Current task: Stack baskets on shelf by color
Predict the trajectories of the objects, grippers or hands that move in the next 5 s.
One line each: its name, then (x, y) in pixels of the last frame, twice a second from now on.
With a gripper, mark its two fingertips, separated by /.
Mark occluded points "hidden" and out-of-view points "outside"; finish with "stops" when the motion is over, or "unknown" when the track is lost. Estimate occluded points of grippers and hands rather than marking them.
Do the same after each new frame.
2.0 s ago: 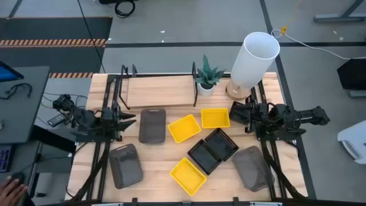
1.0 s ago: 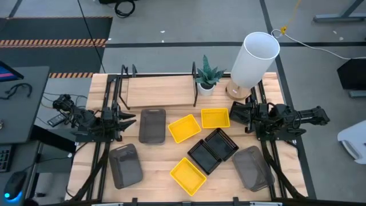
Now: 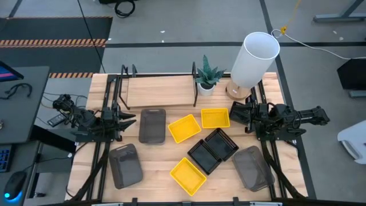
robot's right gripper: (233, 110)/(233, 106) (233, 110)/(233, 106) (246, 101)/(247, 96) (236, 106)/(236, 102) (227, 125)/(227, 122) (223, 133)/(223, 129) (221, 137)/(221, 133) (242, 122)/(243, 118) (238, 122)/(241, 116) (237, 123)/(239, 118) (239, 124)/(239, 124)

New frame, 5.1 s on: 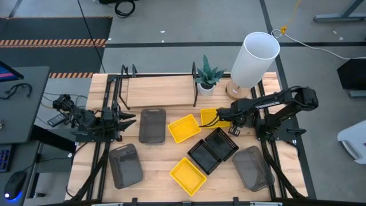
black plastic basket: (244, 113) (236, 120) (227, 128) (219, 136) (209, 149) (206, 156) stops
robot's right gripper: (239, 124)/(239, 123) (235, 118)/(235, 118) (221, 134)/(221, 134) (213, 146)/(213, 146) (198, 160)/(198, 160) (198, 164)/(198, 164) (197, 163)/(197, 163) (198, 168)/(201, 165) (202, 163)/(205, 161) (200, 159)/(204, 156) (214, 149)/(217, 146)

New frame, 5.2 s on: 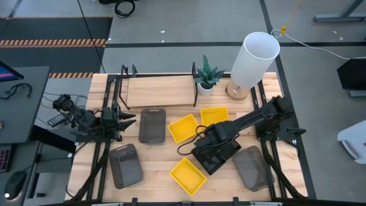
black plastic basket: (225, 143) (225, 143) (225, 143) (225, 143) (226, 138) (221, 136) (211, 149) (210, 156) stops
robot's right gripper: (219, 147)/(222, 145) (229, 139)/(235, 136) (227, 138)/(231, 135) (229, 137)/(229, 137) (230, 131)/(230, 131) (225, 126)/(225, 126) (215, 142)/(215, 142) (212, 149)/(212, 149) (215, 149)/(216, 149) (214, 150)/(217, 147) (211, 134)/(213, 130)

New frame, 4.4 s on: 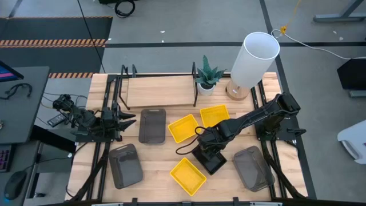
yellow plastic basket: (184, 128) (184, 128) (184, 128) (184, 128) (184, 126) (193, 117) (205, 114) (215, 113) (215, 116) stops
robot's right gripper: (214, 151)/(217, 148) (211, 137)/(212, 133) (197, 134)/(198, 129) (188, 140)/(187, 134) (185, 137)/(185, 136) (192, 127)/(192, 127) (206, 124)/(206, 124) (214, 122)/(214, 122) (214, 125)/(214, 122) (200, 132)/(201, 128) (179, 157)/(180, 151)

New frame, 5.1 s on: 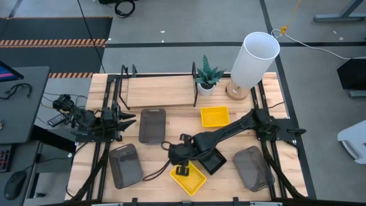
yellow plastic basket: (188, 176) (188, 176) (188, 176) (188, 177) (186, 167) (186, 149) (196, 133) (207, 117) (213, 114) (217, 117) (217, 118)
robot's right gripper: (177, 160)/(178, 155) (188, 166)/(190, 160) (188, 167)/(190, 161) (188, 166)/(189, 162) (184, 159)/(185, 159) (180, 135)/(180, 135) (191, 110)/(191, 110) (199, 105)/(199, 105) (206, 105)/(206, 104) (210, 110)/(210, 109) (208, 109)/(209, 104)

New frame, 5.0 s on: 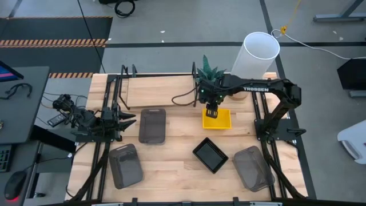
yellow plastic basket: (217, 118) (217, 118) (217, 118) (217, 118) (215, 118) (210, 115) (194, 112) (177, 106) (178, 93) (184, 89) (184, 90)
yellow plastic basket: (217, 119) (217, 119) (217, 119) (217, 119) (215, 118) (210, 115) (194, 113) (177, 107) (178, 94) (184, 89) (184, 91)
yellow plastic basket: (217, 118) (217, 118) (217, 118) (217, 118) (215, 118) (210, 114) (194, 112) (177, 106) (178, 93) (184, 88) (184, 90)
robot's right gripper: (208, 109)/(209, 104) (215, 124)/(216, 119) (228, 128)/(224, 122) (235, 126)/(229, 121) (229, 127)/(224, 123) (223, 127)/(222, 126) (199, 134)/(199, 134) (171, 119)/(171, 119) (174, 108)/(174, 108) (180, 101)/(180, 101) (180, 106)/(180, 103)

